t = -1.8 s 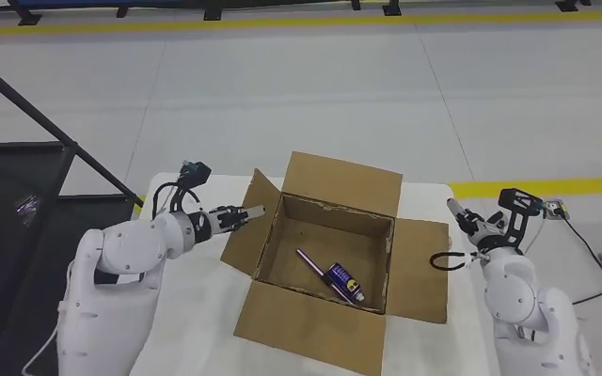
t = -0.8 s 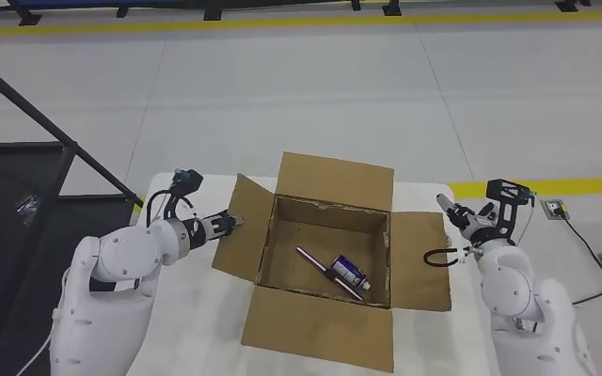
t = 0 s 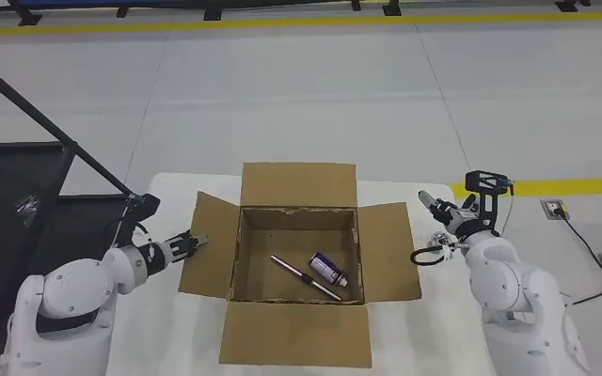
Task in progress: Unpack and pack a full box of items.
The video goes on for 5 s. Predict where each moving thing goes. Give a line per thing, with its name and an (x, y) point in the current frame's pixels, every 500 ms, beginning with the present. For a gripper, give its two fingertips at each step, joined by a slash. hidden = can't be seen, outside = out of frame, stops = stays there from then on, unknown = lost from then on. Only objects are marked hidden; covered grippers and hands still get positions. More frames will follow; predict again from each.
blue spray can: (327, 269) (315, 273) hidden hidden hidden hidden hidden (382, 236) (451, 252) (451, 276) (451, 283)
metal rod with black band: (306, 278) (297, 276) stops
robot's left gripper: (207, 236)/(207, 236) (198, 233)/(198, 233) (179, 235)/(200, 222) (143, 230)/(156, 216) (137, 235)/(140, 223) stops
robot's right gripper: (417, 193)/(470, 202) (369, 218)/(424, 200) (313, 248)/(360, 212) (286, 267)/(319, 223) (295, 281)/(325, 239) (303, 273)/(317, 256) (286, 254)/(296, 242) (388, 217)/(406, 210) (440, 241)/(455, 241) (440, 271)/(454, 271) (440, 275)/(459, 275)

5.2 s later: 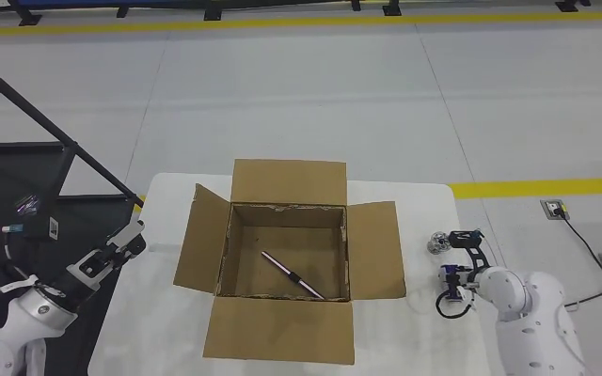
blue spray can: (451, 284) (450, 284) (445, 284) (436, 284) (431, 284) stops
metal rod with black band: (293, 276) (293, 276) (293, 276) (293, 276) (293, 276) (293, 276) (293, 276) (293, 276) (292, 274) (295, 269) (324, 267)
robot's left gripper: (137, 235)/(140, 223) (137, 235)/(140, 223) (137, 235)/(139, 223) (101, 240)/(91, 230) (84, 249)/(62, 242) stops
robot's right gripper: (439, 276)/(461, 276) (436, 274)/(470, 274) (415, 248)/(470, 237) (297, 256)/(341, 212) (274, 269)/(310, 228) (271, 279)/(306, 237) (277, 284)/(302, 255) (285, 285)/(299, 269) (291, 277)/(293, 275) (283, 265)/(284, 263) (279, 250)/(281, 248)

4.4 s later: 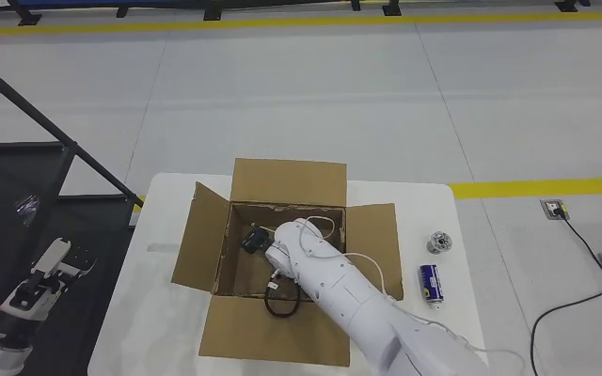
metal rod with black band: (289, 270) (318, 267) (347, 265) (402, 274) (437, 300) (410, 304) (411, 308) stops
robot's right gripper: (284, 268)/(285, 266) (279, 253)/(281, 251) (311, 249)/(313, 248) (410, 270)/(413, 269) (431, 299)/(433, 299) (405, 304)/(407, 304) (405, 308)/(407, 308) (400, 302)/(416, 302) (405, 294)/(456, 295) (391, 293)/(440, 290) (397, 313)/(444, 302)

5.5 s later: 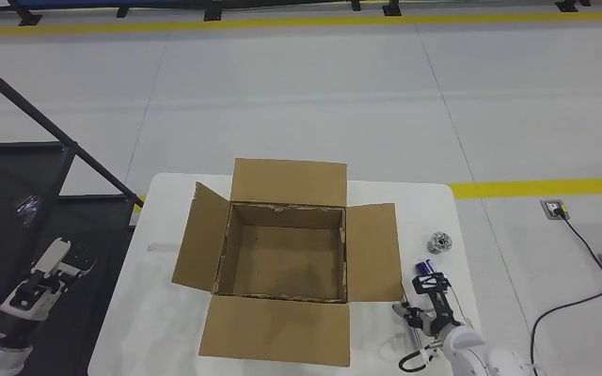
blue spray can: (430, 278) (437, 271) (440, 269) (436, 275) (433, 278) stops
metal rod with black band: (410, 311) (411, 311) (411, 312) (411, 312) (436, 292) (401, 265) (314, 242) (281, 235) (283, 241) (288, 255) (293, 263)
robot's right gripper: (391, 308)/(438, 300) (399, 308)/(422, 301) (395, 311)/(416, 303) (397, 311)/(410, 306) (421, 297)/(422, 296) (436, 246)/(438, 245) (307, 231)/(308, 230) (279, 231)/(279, 230) (280, 246)/(281, 245) (289, 256)/(289, 255) (284, 270)/(295, 256)

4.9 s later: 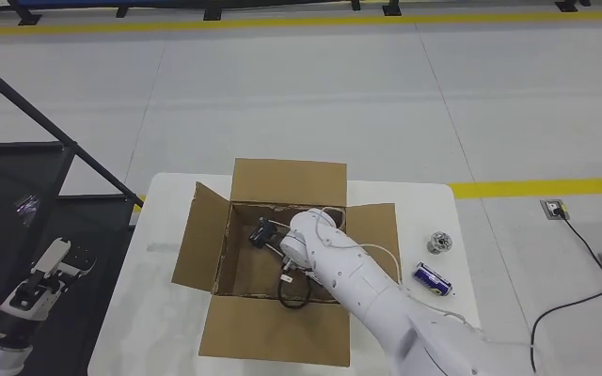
robot's right gripper: (289, 265)/(292, 260) (273, 267)/(287, 249) (250, 264)/(273, 237) (338, 270)/(397, 238) (397, 275)/(460, 256) (414, 276)/(466, 246) (430, 294)/(464, 262) (430, 298)/(449, 273) (430, 301)/(449, 277) (417, 295)/(446, 272) (425, 290)/(435, 283)

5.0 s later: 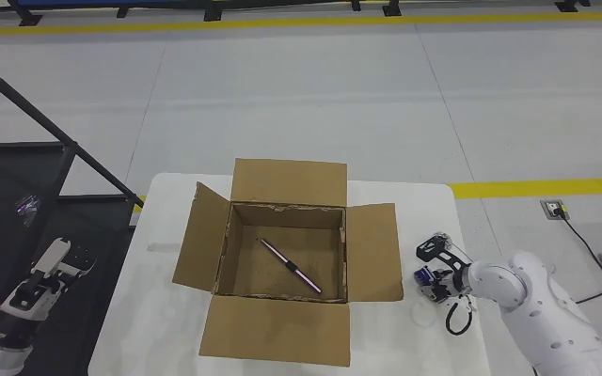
blue spray can: (430, 282) (442, 267) (415, 233) (335, 235) (289, 239) (290, 244) (289, 248) stops
round silver metal part: (439, 243) (439, 243) hidden hidden (439, 243) (439, 243) (439, 243) (439, 243) (439, 243) (439, 238) (413, 217)
robot's right gripper: (425, 290)/(435, 283) (436, 274)/(446, 266) (404, 239)/(417, 226) (300, 237)/(310, 224) (286, 248)/(296, 239) (275, 257)/(304, 230) (257, 259)/(293, 215) (388, 206)/(450, 189) (420, 237)/(469, 232) (419, 245)/(455, 242) (430, 200)/(450, 196)

